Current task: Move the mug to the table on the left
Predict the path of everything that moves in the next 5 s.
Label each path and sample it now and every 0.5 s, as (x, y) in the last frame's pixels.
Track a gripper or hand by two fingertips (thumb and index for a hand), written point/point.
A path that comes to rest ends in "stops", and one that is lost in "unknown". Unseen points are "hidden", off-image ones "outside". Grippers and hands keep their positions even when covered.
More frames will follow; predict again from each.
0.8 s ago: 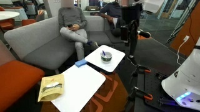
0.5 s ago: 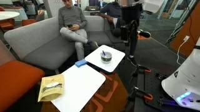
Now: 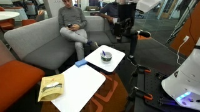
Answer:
green and white mug: (106, 57) (106, 57) (106, 57) (106, 57) (106, 57) (106, 57) (106, 57) (106, 57) (103, 56) (102, 55) (100, 55)
gripper: (127, 35)/(119, 42) (113, 38)/(104, 42) (108, 43)/(100, 47) (104, 50)/(96, 53) (104, 50)/(96, 53) (104, 52)/(96, 55) (106, 54)/(98, 56) (102, 56)/(95, 58) (101, 56)/(97, 57) (98, 55)/(97, 56) (97, 56)/(96, 56)

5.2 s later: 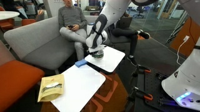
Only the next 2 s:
green and white mug: (98, 55) (92, 58) hidden hidden hidden
black smartphone: (71, 27) hidden hidden hidden (56, 42)
human hand on the left: (69, 27)/(71, 29) (68, 28)/(67, 29) outside outside outside
human hand on the right: (73, 26)/(72, 29) (73, 17)/(73, 16) outside outside outside
gripper: (94, 56)/(93, 56) (88, 59)/(87, 60) (83, 68)/(82, 69) (78, 75)/(77, 75) (78, 77)/(77, 78)

